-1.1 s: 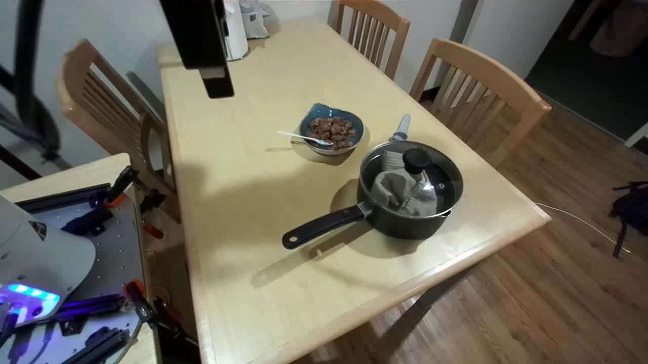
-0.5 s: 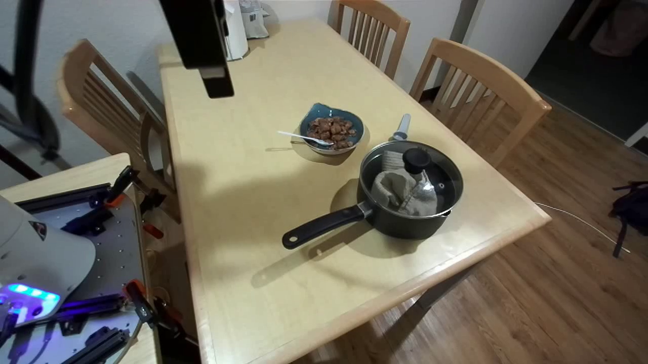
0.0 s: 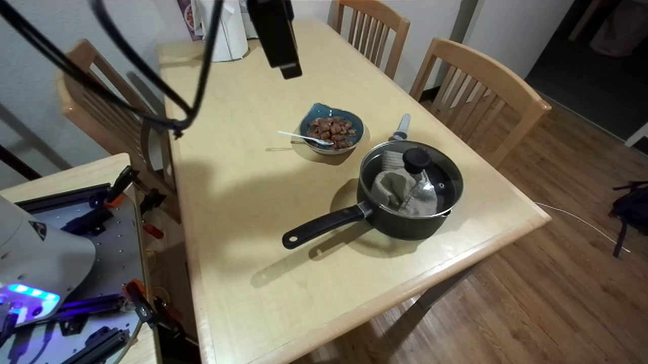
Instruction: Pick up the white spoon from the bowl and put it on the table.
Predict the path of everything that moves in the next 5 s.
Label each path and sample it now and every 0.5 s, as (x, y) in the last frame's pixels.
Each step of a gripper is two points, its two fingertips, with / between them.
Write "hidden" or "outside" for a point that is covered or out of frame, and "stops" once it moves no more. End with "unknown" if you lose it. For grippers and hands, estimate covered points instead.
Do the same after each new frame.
gripper: (294, 75)/(286, 20) (287, 78)/(277, 38) (296, 84)/(285, 46) (287, 99)/(275, 70) (289, 120)/(279, 94) (287, 123)/(280, 99) (282, 130)/(278, 109) (285, 140)/(282, 119) (287, 149)/(285, 128) (294, 158)/(292, 141) (294, 148)/(292, 142)

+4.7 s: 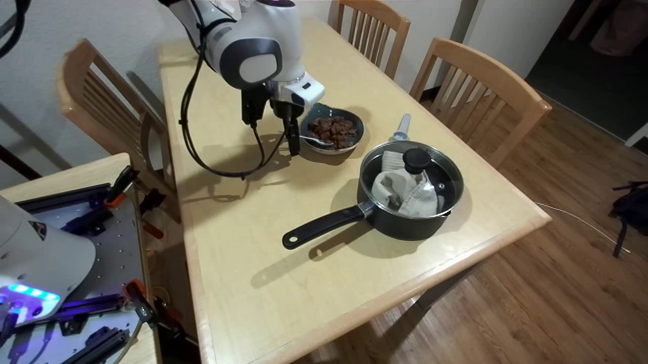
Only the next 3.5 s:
white plastic spoon: (307, 139) (305, 124) (303, 109) (301, 92) (294, 98) (286, 127) (283, 157) (290, 170)
gripper: (295, 155)/(292, 141) (292, 145)/(292, 142) (289, 126)/(289, 125) (291, 96)/(291, 95) (279, 102)/(279, 101) (267, 132)/(267, 131) (258, 154)/(259, 153) (253, 150)/(253, 150)

